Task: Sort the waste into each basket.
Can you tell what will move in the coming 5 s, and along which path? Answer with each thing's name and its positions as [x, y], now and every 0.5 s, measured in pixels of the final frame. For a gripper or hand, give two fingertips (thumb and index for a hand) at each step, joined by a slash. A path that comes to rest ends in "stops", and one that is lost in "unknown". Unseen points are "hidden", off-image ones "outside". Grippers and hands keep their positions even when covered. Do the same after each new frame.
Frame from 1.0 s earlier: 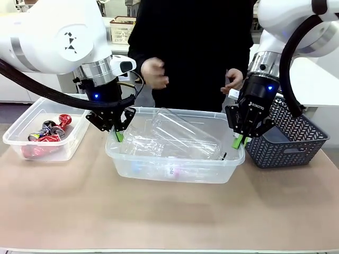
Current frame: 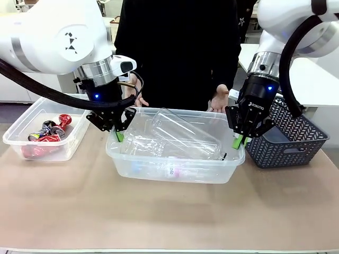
clear plastic bin of bottles: [175, 145] [171, 120] [168, 117] [168, 119] [168, 118] [170, 118] [172, 119] [173, 119] [173, 120] [173, 118] [169, 110]
hand on the left: [141, 87]/[148, 105] [140, 84]/[147, 106] [137, 84]/[145, 107] [138, 85]/[146, 108] [138, 85]/[146, 108] [138, 86]/[147, 109] [138, 88]/[148, 109] [138, 89]/[149, 110] [138, 90]/[149, 111] [138, 89]/[149, 110] [135, 81]/[144, 100]
hand on the right: [224, 91]/[210, 110] [218, 91]/[203, 113] [215, 93]/[200, 112] [215, 94]/[200, 113] [215, 93]/[200, 113] [215, 94]/[201, 113] [215, 96]/[202, 113] [215, 96]/[202, 113] [215, 97]/[202, 114] [214, 96]/[202, 113] [212, 89]/[203, 110]
robot's left gripper: [121, 139]/[120, 139] [124, 117]/[123, 117] [126, 113]/[124, 113] [125, 113]/[124, 113] [125, 113]/[124, 113] [129, 111]/[121, 112] [133, 89]/[113, 93] [139, 85]/[115, 91] [138, 84]/[114, 90] [142, 82]/[119, 89] [123, 34]/[107, 61]
robot's right gripper: [239, 149]/[236, 148] [227, 124]/[224, 124] [220, 121]/[217, 120] [220, 121]/[218, 120] [220, 121]/[218, 120] [222, 114]/[214, 110] [234, 97]/[216, 86] [240, 101]/[220, 88] [240, 100]/[220, 87] [240, 100]/[220, 86] [278, 69]/[277, 32]

